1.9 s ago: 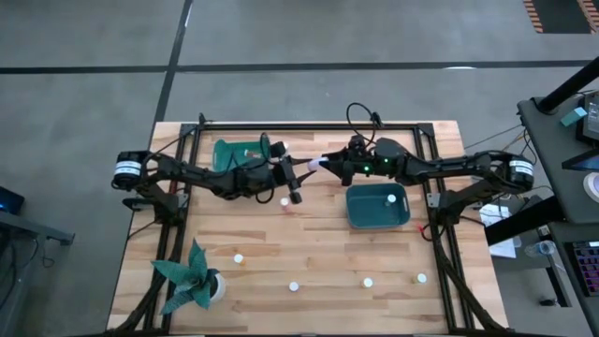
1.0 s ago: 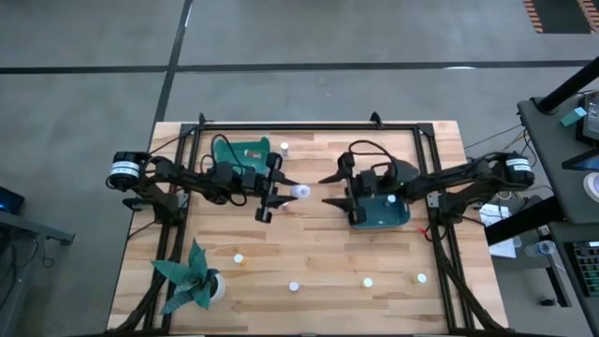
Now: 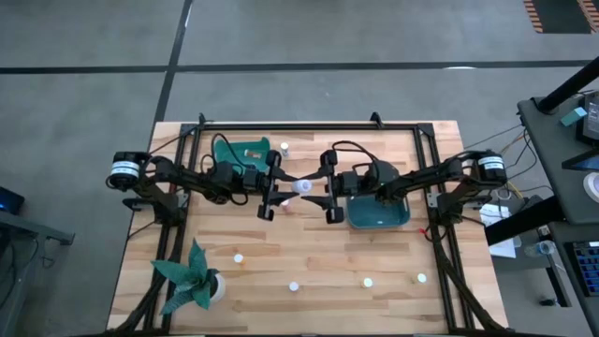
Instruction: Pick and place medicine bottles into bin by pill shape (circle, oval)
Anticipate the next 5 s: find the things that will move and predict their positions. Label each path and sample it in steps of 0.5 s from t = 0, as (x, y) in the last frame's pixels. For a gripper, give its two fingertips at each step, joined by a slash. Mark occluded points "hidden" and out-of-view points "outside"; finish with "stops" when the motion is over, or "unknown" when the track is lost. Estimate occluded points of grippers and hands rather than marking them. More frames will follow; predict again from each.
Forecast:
large lavender bottle with white cap: (301, 186) (300, 185) (301, 188) (307, 183) (305, 183) (303, 180) (294, 168) (275, 155) (257, 144) stops
robot's left gripper: (300, 181)/(299, 191) (300, 180)/(299, 191) (298, 174)/(296, 194) (308, 170)/(308, 188) (311, 174)/(311, 187) (310, 175)/(311, 182) (294, 155)/(293, 162) (284, 137)/(287, 143) (252, 134)/(258, 137) (255, 137)/(260, 140) (258, 139)/(264, 141)
robot's right gripper: (304, 195)/(302, 178) (300, 191)/(299, 181) (300, 192)/(299, 183) (305, 187)/(306, 179) (302, 187)/(303, 179) (303, 188)/(305, 174) (323, 186)/(325, 170) (322, 190)/(324, 174) (315, 192)/(318, 177) stops

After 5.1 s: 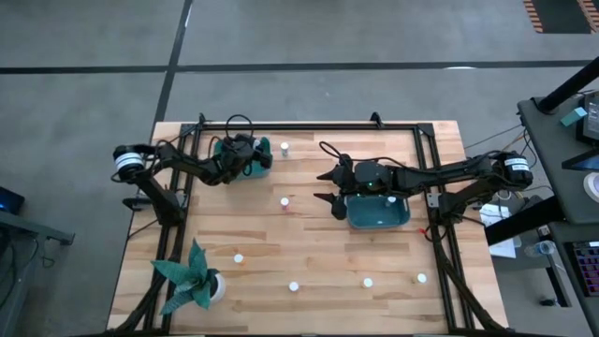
robot's left gripper: (258, 139)/(263, 141) (255, 138)/(263, 141) (256, 133)/(264, 137) (267, 135)/(274, 142) (279, 166)/(282, 175) (277, 182)/(279, 192) (277, 172)/(280, 182) (277, 161)/(280, 172) (262, 154)/(266, 166) stops
robot's right gripper: (312, 193)/(315, 178) (312, 193)/(315, 178) (312, 193)/(315, 178) (314, 203)/(316, 187) (319, 222)/(319, 206) (332, 227)/(336, 214) (340, 253)/(348, 242) (350, 287)/(363, 278) (362, 292)/(378, 287) stops

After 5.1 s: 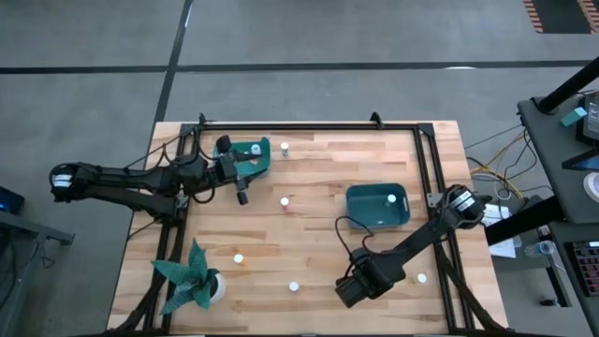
robot's right gripper: (360, 291)/(375, 285) (358, 291)/(373, 285) (362, 290)/(369, 287) (360, 286)/(368, 283) (355, 237)/(362, 234) (356, 205)/(362, 201) (355, 202)/(361, 198) (354, 202)/(359, 198) (354, 203)/(360, 198) (354, 201)/(362, 196) (351, 195)/(357, 188)

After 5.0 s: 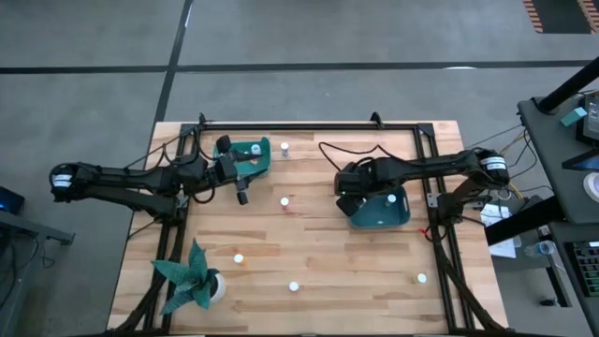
robot's left gripper: (262, 155)/(266, 167) (267, 159)/(271, 170) (275, 164)/(278, 175) (284, 165)/(289, 174) (280, 178)/(285, 187) (280, 194)/(282, 204) (284, 194)/(285, 210) stops
robot's right gripper: (351, 195)/(357, 188) (339, 192)/(341, 184) (351, 191)/(352, 183) (368, 189)/(368, 181) stops

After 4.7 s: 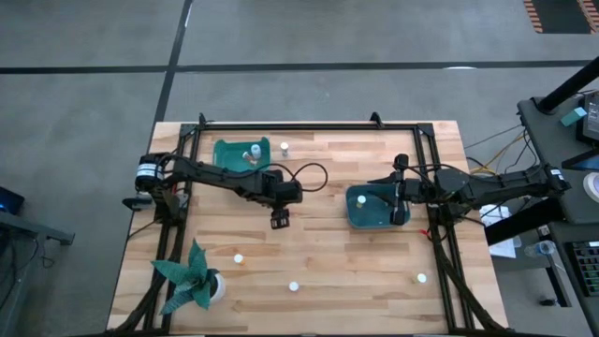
robot's left gripper: (285, 196)/(287, 210) (286, 198)/(287, 205) (286, 196)/(287, 202) (273, 169)/(275, 175) (248, 146)/(252, 150) (236, 148)/(240, 150) (230, 148)/(234, 150) stops
robot's right gripper: (369, 189)/(369, 182) (369, 189)/(369, 181) (369, 188)/(369, 181) (369, 185)/(370, 178) (369, 178)/(371, 171) (378, 149)/(382, 143) (381, 142)/(386, 136) (385, 134)/(390, 129) stops

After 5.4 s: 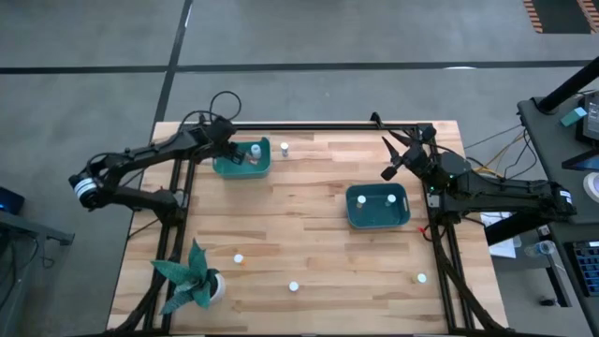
robot's left gripper: (225, 141)/(233, 145) (230, 123)/(238, 128) (253, 135)/(258, 143) (262, 148)/(265, 159) (259, 143)/(261, 155) (242, 143)/(246, 156) (231, 143)/(235, 155) stops
robot's right gripper: (384, 135)/(389, 130) (376, 145)/(380, 139) (371, 164)/(373, 157) (357, 182)/(358, 175) (326, 193)/(326, 186) (292, 201)/(292, 194) (266, 213)/(267, 206) (250, 239)/(249, 232) (277, 264)/(277, 257) (291, 288)/(291, 280) (294, 291)/(294, 277)

